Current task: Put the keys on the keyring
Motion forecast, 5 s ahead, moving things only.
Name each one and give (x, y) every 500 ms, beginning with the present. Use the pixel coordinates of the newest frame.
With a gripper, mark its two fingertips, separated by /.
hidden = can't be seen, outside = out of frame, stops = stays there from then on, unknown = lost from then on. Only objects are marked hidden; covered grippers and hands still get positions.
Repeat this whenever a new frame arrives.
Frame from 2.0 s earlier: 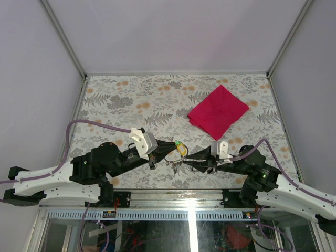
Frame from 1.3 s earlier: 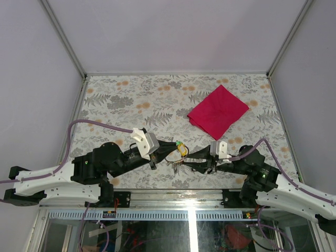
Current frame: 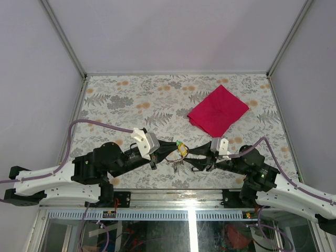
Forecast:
metal keyring with clips and yellow tag: (176, 154) (177, 153) (177, 151) (178, 149) (178, 149) (178, 149) (179, 147) (188, 144) (202, 148) (200, 152) (190, 147)
robot's left gripper: (178, 145)/(179, 146) (178, 145)/(179, 146) (178, 145)/(179, 146) (178, 144)/(179, 145) (180, 144)/(180, 145) (180, 144)/(180, 145) (179, 143)/(180, 145) (175, 140)/(181, 152) (173, 136)/(182, 151) (181, 139)/(190, 155) (175, 138)/(186, 154)
robot's right gripper: (182, 158)/(184, 151) (183, 155)/(183, 153) (184, 153)/(184, 153) (186, 150)/(186, 150) (183, 148)/(183, 147) (182, 149)/(183, 146) (184, 147)/(184, 147) (195, 139)/(195, 139) (199, 141)/(199, 141) (198, 141)/(198, 141) (196, 144)/(196, 144)

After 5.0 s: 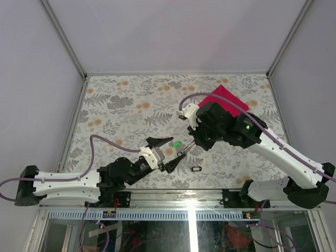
metal keyring with clips and yellow tag: (189, 147) (189, 153) (194, 156) (194, 156) (193, 154) (191, 150) (190, 148) (190, 147) (190, 147) (191, 145) (185, 150)
robot's left gripper: (175, 139)/(186, 155) (182, 143)/(190, 159) (189, 145)/(195, 158) (193, 147)/(195, 152) (194, 147)/(195, 148) (192, 142)/(193, 143) (192, 142)/(193, 143) (191, 142)/(192, 143) (191, 141)/(192, 142) (184, 137)/(189, 146) (179, 135)/(185, 144)
robot's right gripper: (197, 143)/(197, 143) (195, 150)/(195, 150) (193, 154)/(193, 154) (193, 155)/(193, 155) (193, 156)/(195, 152) (199, 149)/(204, 141) (197, 145)/(202, 136) (192, 147)/(196, 139) (194, 144)/(194, 144) (194, 141)/(194, 141) (189, 141)/(189, 141)

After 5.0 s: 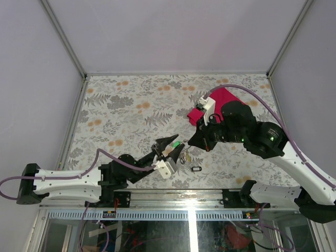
robot's left gripper: (180, 136)/(185, 145) (182, 141)/(185, 147) (185, 144)/(186, 147) (185, 144)/(187, 148) (186, 146)/(187, 148) (187, 143)/(188, 145) (186, 141)/(188, 143) stops
robot's right gripper: (189, 142)/(189, 142) (186, 146)/(186, 146) (187, 147)/(187, 147) (187, 147)/(187, 147) (187, 147)/(187, 147) (191, 145)/(196, 139) (198, 140)/(203, 135) (190, 138)/(194, 133) (189, 139)/(189, 139) stops

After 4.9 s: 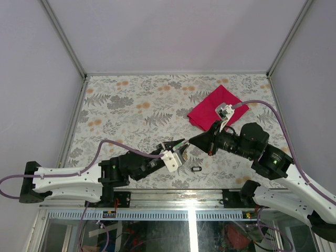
metal keyring with clips and yellow tag: (184, 146) (184, 147) (184, 148) (185, 148) (184, 148) (184, 147) (183, 145) (181, 142) (175, 140) stops
robot's left gripper: (186, 140)/(188, 145) (187, 141)/(189, 145) (187, 142)/(189, 145) (187, 142)/(189, 145) (188, 142)/(189, 144) (187, 141)/(187, 143) (185, 141)/(186, 142) (182, 139)/(183, 140) (176, 135)/(177, 136) stops
robot's right gripper: (190, 139)/(190, 139) (189, 140)/(189, 140) (189, 141)/(189, 141) (189, 141)/(189, 141) (189, 140)/(189, 140) (188, 140)/(189, 139) (199, 136)/(204, 132) (201, 146)/(207, 144) (190, 166)/(196, 165) stops

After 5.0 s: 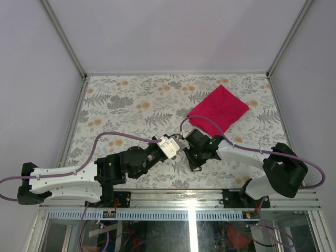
metal keyring with clips and yellow tag: (175, 140) (175, 140) (175, 140) (177, 139) (179, 137) (180, 138) stops
key with black tag: (196, 169) (196, 169) (187, 161) (190, 149) (189, 142) (185, 140) (186, 138) (186, 137) (187, 137) stops
robot's left gripper: (176, 136)/(177, 137) (176, 136)/(177, 137) (176, 136)/(177, 137) (178, 134)/(179, 135) (179, 133)/(180, 134) (180, 132)/(181, 133) stops
robot's right gripper: (191, 167)/(193, 166) (191, 167)/(192, 167) (191, 158)/(191, 158) (195, 143)/(195, 143) (191, 138)/(191, 138) (187, 137)/(187, 137) (187, 134)/(187, 134) (187, 134)/(187, 134) (187, 134)/(187, 134) (188, 132)/(188, 132) (189, 131)/(189, 131)

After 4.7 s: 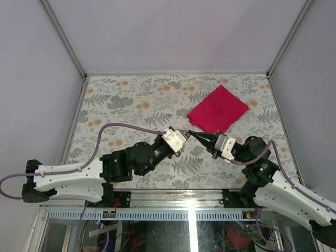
metal keyring with clips and yellow tag: (182, 137) (182, 137) (182, 137) (182, 137) (184, 143) (185, 145) (185, 147) (185, 147) (184, 145) stops
key with black tag: (187, 134) (187, 134) (188, 134) (189, 134) (190, 138) (191, 141) (190, 143) (190, 144) (188, 141) stops
robot's left gripper: (183, 131)/(183, 132) (183, 131)/(183, 132) (183, 132)/(184, 132) (184, 132)/(185, 133) (186, 138)/(187, 139) (188, 142)/(189, 143) (188, 143)/(188, 144) (188, 144)/(188, 145) (185, 140)/(186, 141) stops
robot's right gripper: (189, 131)/(189, 131) (188, 131)/(188, 131) (188, 131)/(188, 131) (191, 130)/(191, 130) (191, 134)/(191, 134) (190, 135)/(191, 134) (190, 138)/(191, 134) (192, 139)/(194, 133) (199, 137)/(204, 130) (192, 135)/(196, 133) (187, 136)/(190, 135)

